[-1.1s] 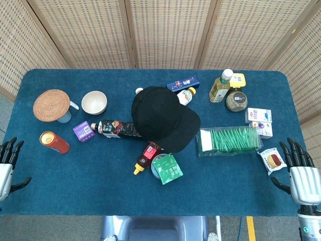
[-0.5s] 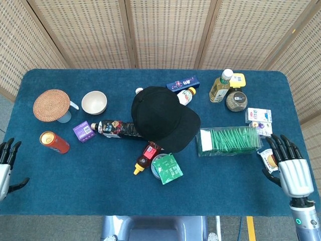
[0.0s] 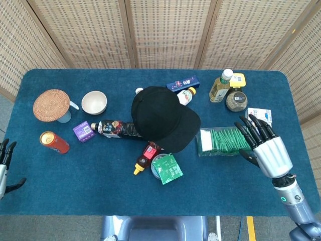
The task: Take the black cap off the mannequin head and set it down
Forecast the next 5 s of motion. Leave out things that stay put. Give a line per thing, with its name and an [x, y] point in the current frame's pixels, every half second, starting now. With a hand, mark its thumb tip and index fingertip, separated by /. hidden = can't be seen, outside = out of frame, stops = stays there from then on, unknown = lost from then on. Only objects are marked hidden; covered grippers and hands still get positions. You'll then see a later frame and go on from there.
black baseball cap: [165, 118] [165, 118] [165, 118] [164, 118] [161, 114] [158, 102] [181, 79] [220, 74] [226, 92] [216, 105] [203, 112]
left robot hand: [26, 179]/[16, 143] [23, 179]/[13, 142] [22, 178]/[10, 141] [20, 177]/[7, 141] [20, 177]/[6, 141] [20, 177]/[6, 141] [20, 178]/[6, 141] [20, 179]/[8, 142] stops
right robot hand: [240, 151]/[236, 124] [205, 148]/[195, 131] [189, 144]/[180, 136] [184, 141]/[178, 139] [181, 136]/[175, 135] [181, 124]/[174, 123] [203, 107]/[196, 102] [237, 106]/[230, 98] [241, 124]/[234, 118] [236, 137]/[227, 125] [233, 147]/[223, 124]

